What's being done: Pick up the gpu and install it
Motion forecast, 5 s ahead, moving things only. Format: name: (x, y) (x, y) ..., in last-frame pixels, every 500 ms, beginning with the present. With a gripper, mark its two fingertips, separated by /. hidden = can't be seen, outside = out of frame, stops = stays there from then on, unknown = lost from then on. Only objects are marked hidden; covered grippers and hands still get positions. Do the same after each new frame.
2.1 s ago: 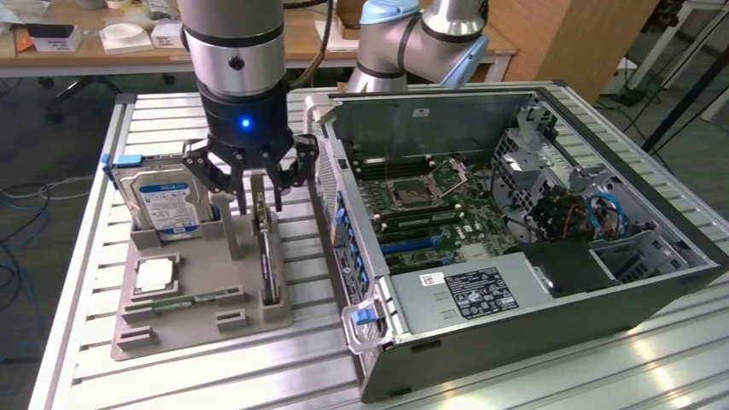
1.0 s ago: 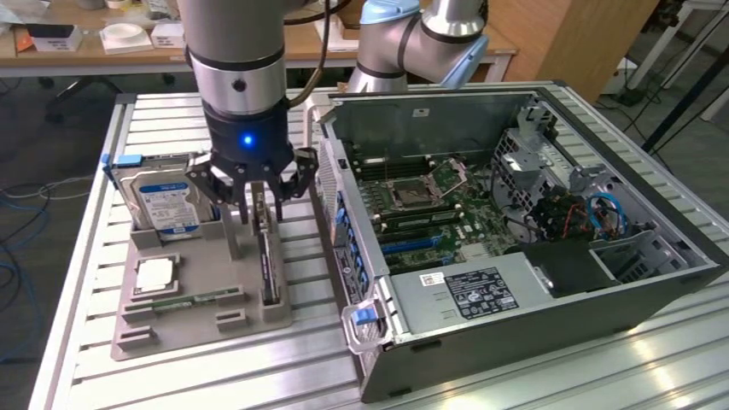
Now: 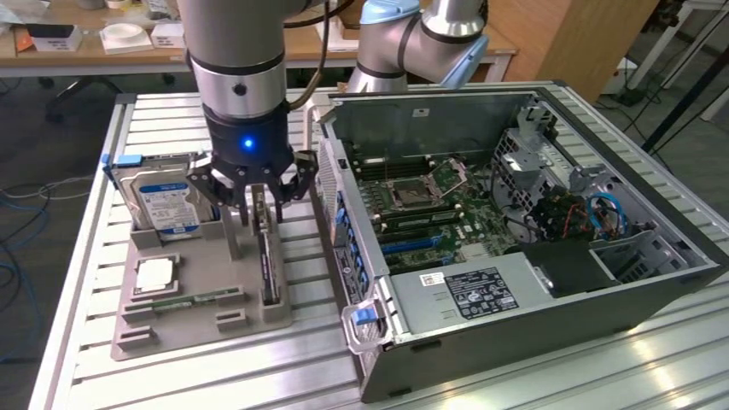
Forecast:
gripper: (278, 222)/(248, 224) (278, 225)/(248, 228) (278, 228)/(249, 231) (278, 231)/(249, 235) (278, 234)/(248, 238) (278, 238)/(248, 242) (278, 242)/(248, 246) (279, 246)/(249, 250) (279, 251)/(250, 254) (280, 255)/(251, 258) (280, 257)/(251, 261)

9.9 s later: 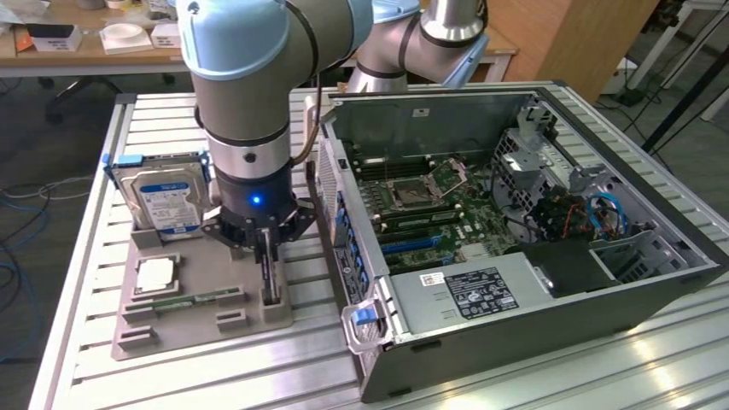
gripper: (274, 259)/(261, 261) (274, 259)/(262, 261) (274, 259)/(262, 261) (275, 259)/(262, 261) (275, 259)/(262, 261) (275, 259)/(263, 261) (275, 259)/(263, 261) (275, 259)/(263, 261) (275, 256)/(262, 257) (274, 250)/(262, 252) (274, 244)/(261, 246)

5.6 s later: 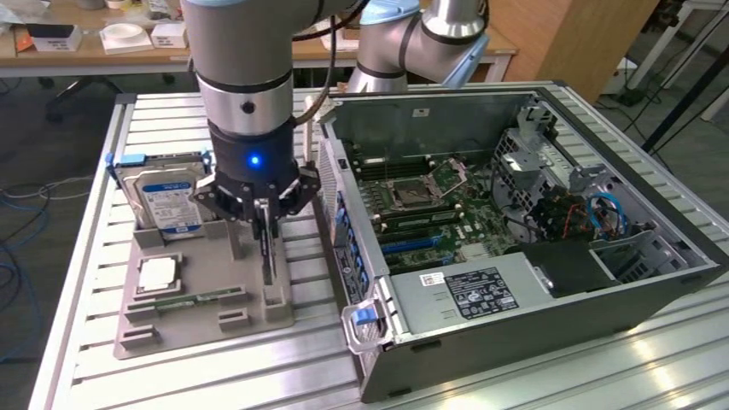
graphics card: (265, 228) (264, 220) (263, 212) (262, 207) (262, 201) (261, 194) (260, 188) (260, 180) (259, 169) (258, 161) (257, 152)
gripper: (273, 236)/(259, 237) (272, 228)/(258, 230) (271, 221)/(257, 222) (270, 214)/(256, 216) (270, 214)/(256, 216) (270, 210)/(256, 212) (269, 201)/(254, 203) (268, 192)/(253, 193) (267, 182)/(252, 183) (266, 176)/(251, 177) (265, 164)/(249, 165)

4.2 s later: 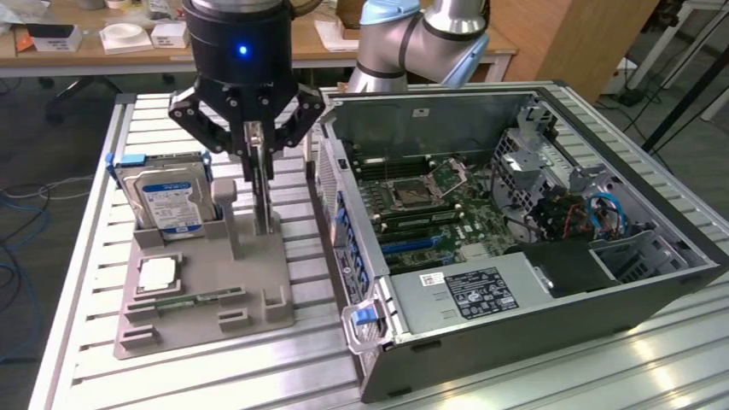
graphics card: (259, 166) (258, 157) (257, 147) (255, 137) (261, 136) (267, 135) (272, 133) (279, 133) (286, 132) stops
gripper: (267, 179)/(251, 180) (266, 172)/(250, 173) (265, 159)/(248, 160) (264, 148)/(247, 149) (264, 147)/(247, 148) (272, 147)/(255, 148) (280, 146)/(263, 147) (287, 145)/(271, 146) (293, 145)/(277, 146) stops

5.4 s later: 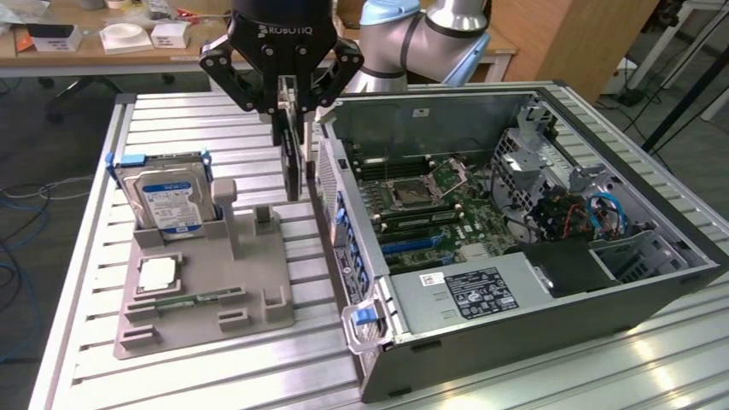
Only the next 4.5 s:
graphics card: (289, 132) (291, 132) (298, 132) (306, 131) (316, 130) (320, 130) (325, 129) (331, 129) (339, 128) (347, 128)
gripper: (296, 145)/(279, 146) (296, 145)/(280, 146) (303, 144)/(287, 145) (312, 143)/(296, 144) (320, 142)/(304, 143) (324, 142)/(309, 143) (329, 142)/(314, 143) (334, 141)/(319, 142) (342, 140)/(326, 142) (349, 140)/(334, 141)

